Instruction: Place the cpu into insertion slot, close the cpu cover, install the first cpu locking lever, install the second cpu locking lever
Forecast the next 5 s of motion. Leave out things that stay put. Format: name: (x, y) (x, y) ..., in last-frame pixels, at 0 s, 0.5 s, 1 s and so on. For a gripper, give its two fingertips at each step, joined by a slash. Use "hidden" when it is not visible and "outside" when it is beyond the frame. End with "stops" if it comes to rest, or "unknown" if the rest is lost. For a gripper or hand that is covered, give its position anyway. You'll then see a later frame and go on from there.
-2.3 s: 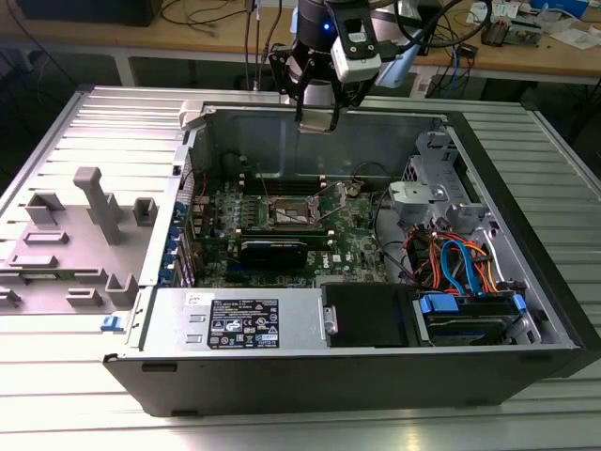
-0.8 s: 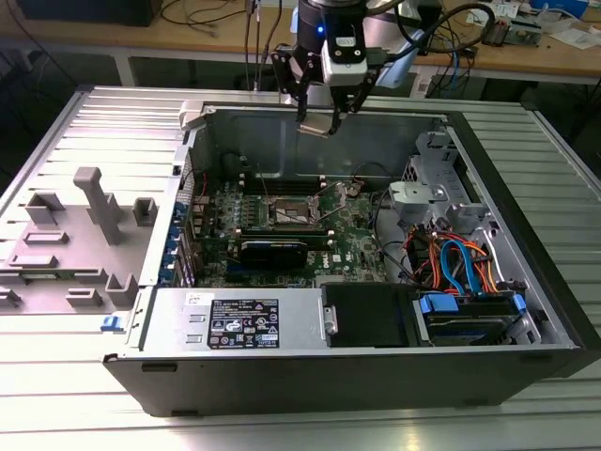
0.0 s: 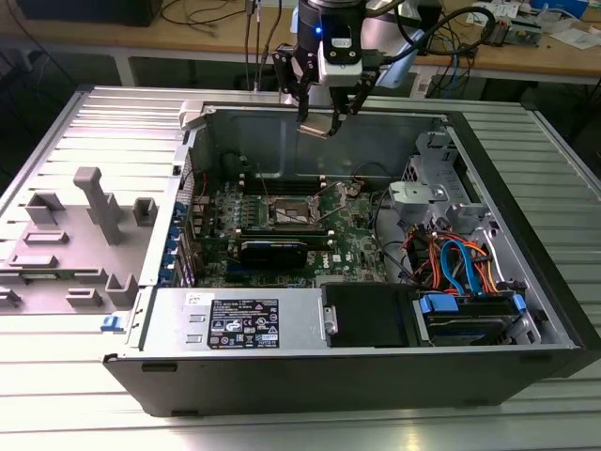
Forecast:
silver square CPU: (316, 124) (316, 125) (316, 125) (316, 126) (316, 127) (316, 129) (316, 132) (316, 134) (316, 137) stops
gripper: (333, 131)/(305, 122) (333, 131)/(305, 122) (333, 131)/(305, 122) (333, 132)/(306, 122) (333, 133)/(306, 123) (333, 136)/(307, 124) (333, 138)/(307, 127) (332, 141)/(307, 128) (332, 144)/(309, 131) stops

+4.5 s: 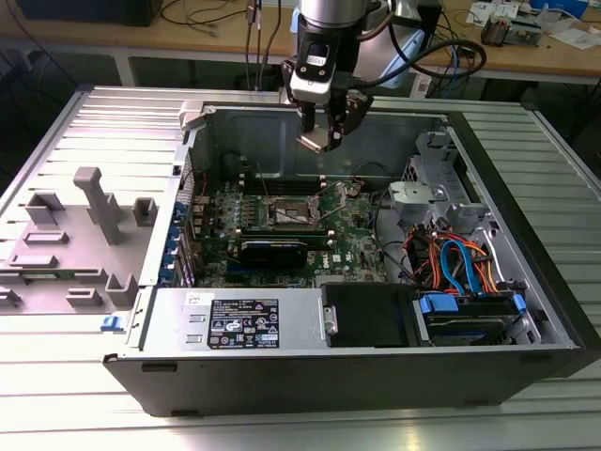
gripper: (331, 147)/(309, 133) (331, 148)/(309, 133) (331, 148)/(309, 133) (331, 148)/(309, 133) (331, 148)/(310, 134) (330, 149)/(311, 134) (330, 149)/(311, 134) (330, 150)/(311, 135) (330, 152)/(311, 137) (329, 156)/(312, 140) (328, 161)/(314, 144)

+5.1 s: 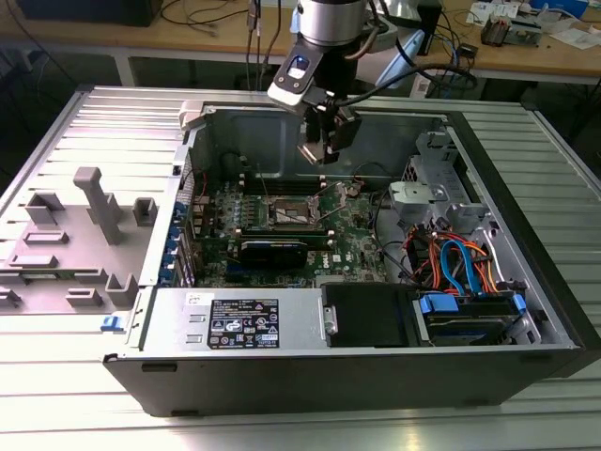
silver square CPU: (316, 151) (316, 155) (316, 156) (316, 156) (316, 156) (317, 158) (317, 161) (317, 163) stops
gripper: (328, 162)/(314, 145) (326, 166)/(316, 148) (326, 168)/(316, 149) (326, 168)/(316, 149) (326, 168)/(316, 149) (326, 170)/(317, 151) (324, 175)/(318, 156) stops

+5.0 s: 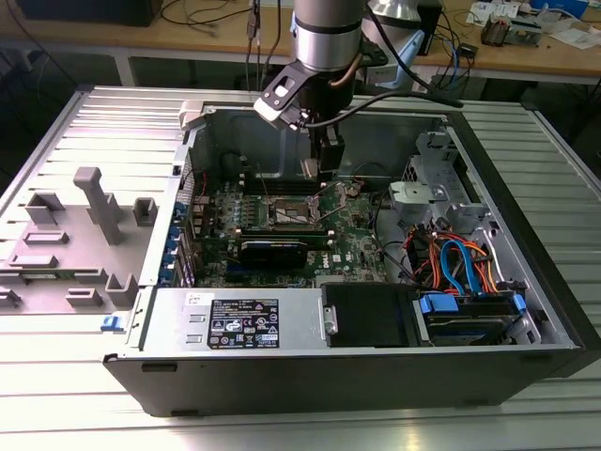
silver square CPU: (317, 167) (317, 167) (317, 167) (317, 167) (313, 171) (309, 175) (303, 180) (297, 185) (294, 189) (293, 194) (292, 200)
gripper: (323, 179)/(318, 161) (323, 180)/(318, 161) (323, 180)/(318, 161) (323, 181)/(318, 162) (320, 184)/(316, 165) (315, 189)/(312, 170) (308, 192)/(305, 173) (301, 197)/(300, 178) (297, 203)/(295, 184) (296, 207)/(294, 188) (295, 212)/(294, 194)

